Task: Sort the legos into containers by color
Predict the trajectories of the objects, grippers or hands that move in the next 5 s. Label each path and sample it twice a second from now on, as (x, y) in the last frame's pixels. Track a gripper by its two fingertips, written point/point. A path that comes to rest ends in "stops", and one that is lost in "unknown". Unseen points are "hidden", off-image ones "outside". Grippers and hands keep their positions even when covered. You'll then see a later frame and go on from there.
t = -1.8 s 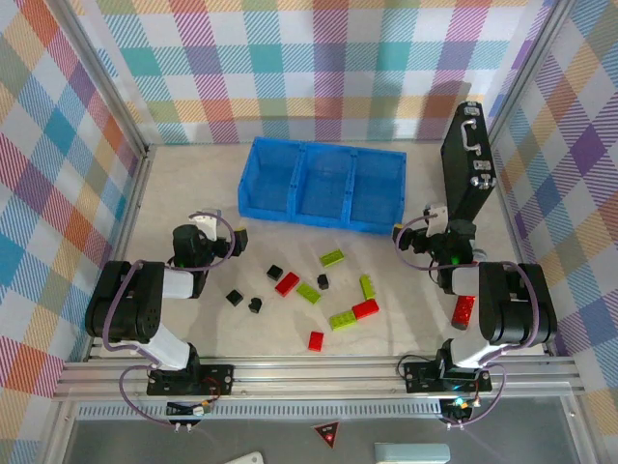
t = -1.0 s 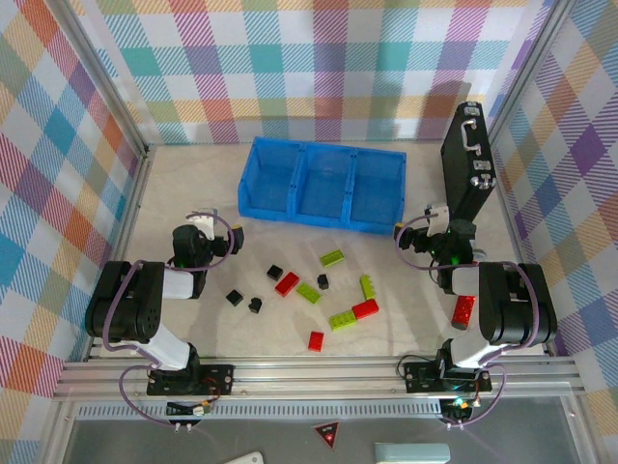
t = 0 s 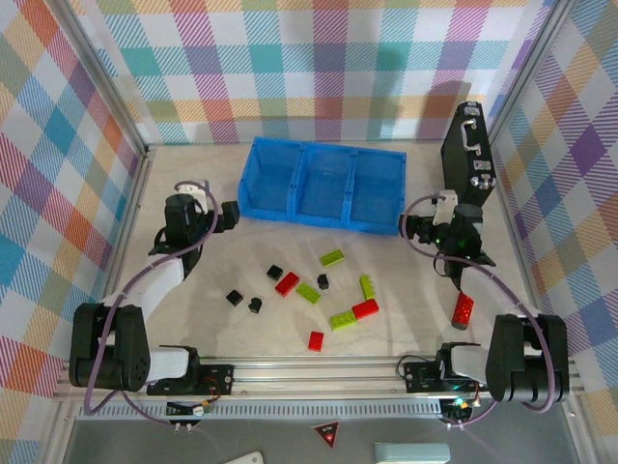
blue three-compartment bin: (323, 186) (323, 186) (323, 186) (323, 186) (323, 186) (323, 186) (323, 186) (324, 186) (327, 186) (339, 187) (342, 188)
lime green lego brick: (367, 286) (367, 286) (367, 286) (367, 286) (368, 287) (358, 271) (341, 244) (332, 222) (333, 208) (342, 202) (338, 203)
robot's left gripper: (199, 206)/(231, 204) (199, 210)/(232, 205) (195, 217)/(229, 216) (189, 216)/(224, 215) stops
robot's right gripper: (403, 216)/(434, 214) (382, 237)/(405, 238) (371, 279)/(388, 279) (360, 285)/(376, 283) (362, 288)/(374, 286) (364, 286)/(372, 285) (353, 260)/(360, 259) (318, 209)/(324, 209) (328, 202)/(335, 201) (348, 205)/(354, 205) (336, 200)/(342, 200)

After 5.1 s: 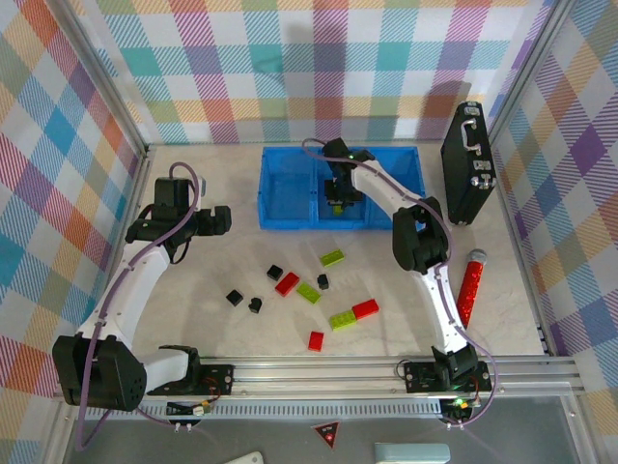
long red lego brick: (365, 309) (365, 309) (365, 309) (365, 309) (365, 309) (365, 309) (365, 309) (365, 309) (365, 310) (367, 309) (373, 296)
robot's right gripper: (336, 203)/(342, 203) (331, 194)/(343, 194) (330, 210)/(342, 208) (340, 262)/(353, 259) (362, 302)/(381, 299) (362, 304)/(386, 313) (362, 301)/(384, 317) (359, 301)/(378, 318) (358, 306)/(372, 319) (363, 306)/(373, 316) (367, 297)/(377, 302)

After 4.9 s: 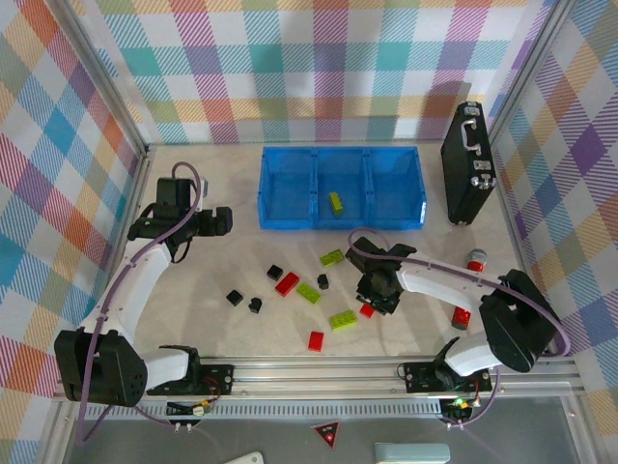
long red lego brick: (371, 305) (382, 258) (388, 218) (389, 195) (387, 198) (388, 202) (387, 203) (387, 203) hidden hidden (387, 203)
robot's left gripper: (190, 217)/(224, 217) (190, 217)/(224, 217) (190, 217)/(224, 217) (190, 217)/(224, 217) (191, 218)/(225, 218) (191, 218)/(225, 218) (191, 218)/(226, 218) (194, 221)/(227, 221) (204, 227)/(236, 228) (224, 239)/(254, 239) (241, 260)/(268, 260)
robot's right gripper: (366, 301)/(376, 307) (376, 257)/(387, 259) (390, 209)/(399, 209) (383, 192)/(391, 192) (386, 201)/(394, 200) (384, 204)/(397, 202) (385, 196)/(402, 195) (386, 202)/(404, 202) (383, 220)/(401, 221) (371, 253)/(389, 253) (367, 267)/(384, 267)

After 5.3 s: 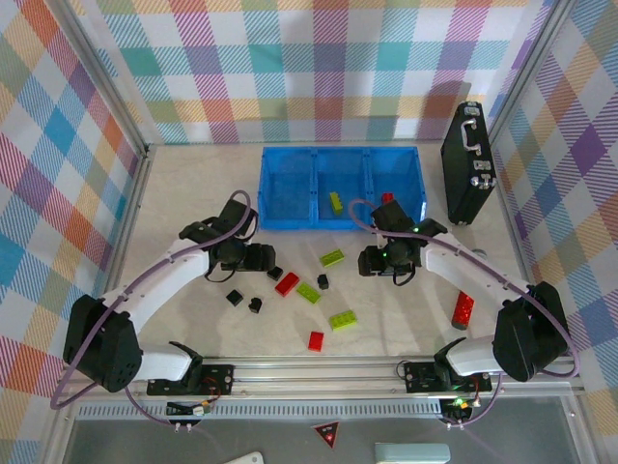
small black lego brick: (275, 273) (275, 273) (275, 273) (275, 273) (275, 272) (273, 272) (269, 273) (264, 274) (263, 273) (264, 267) (273, 241)
robot's left gripper: (244, 262)/(269, 262) (246, 265)/(269, 265) (258, 271)/(280, 270) (265, 270)/(286, 269) (265, 268)/(285, 269) (264, 268)/(283, 270) (250, 271)/(267, 272) (247, 276)/(266, 277) (251, 277)/(268, 277) (256, 269)/(268, 269) (264, 246)/(274, 246)

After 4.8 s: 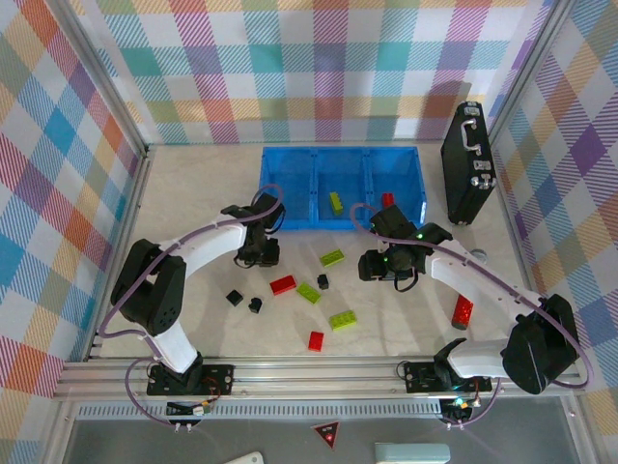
small black lego brick: (267, 260) (282, 213) (292, 195) stops
lime green lego brick: (332, 258) (332, 258) (332, 258) (332, 258) (332, 258) (332, 258) (332, 258) (332, 258) (332, 258) (331, 255) (333, 232)
robot's left gripper: (260, 260)/(270, 260) (274, 213)/(284, 213) (280, 196)/(289, 197) (287, 198)/(296, 198) (285, 197)/(298, 197) (282, 185)/(295, 185) (265, 184)/(278, 184) (219, 200)/(234, 199) (214, 222)/(228, 222) stops
robot's right gripper: (365, 274)/(383, 273) (367, 273)/(385, 272) (369, 272)/(388, 271) (370, 273)/(388, 273) (370, 274)/(389, 273) (368, 269)/(386, 269) (356, 263)/(374, 261) (330, 261)/(349, 255) (321, 261)/(346, 252) stops

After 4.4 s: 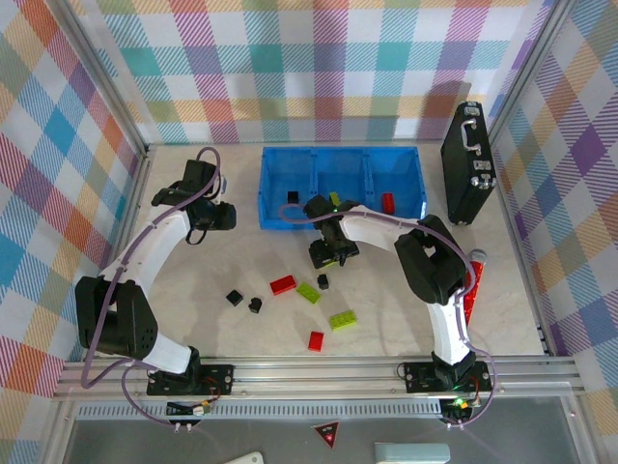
lime green lego brick: (330, 259) (333, 237) (335, 214) (336, 193) (334, 181) (336, 188) (336, 188) hidden (336, 188) stops
robot's left gripper: (214, 220)/(228, 219) (214, 220)/(228, 220) (214, 219)/(228, 219) (215, 219)/(229, 218) (216, 219)/(230, 218) (217, 219)/(231, 219) (218, 220)/(233, 220) (229, 226)/(244, 226) (251, 244)/(268, 244) (260, 264)/(277, 264) (250, 268)/(268, 266)
robot's right gripper: (322, 263)/(344, 255) (324, 262)/(343, 255) (320, 233)/(340, 227) (330, 194)/(349, 191) (326, 181)/(345, 180) (325, 190)/(345, 188) (327, 175)/(349, 173) (335, 197)/(358, 194) (343, 236)/(366, 233) (335, 269)/(356, 265) (325, 287)/(347, 282)

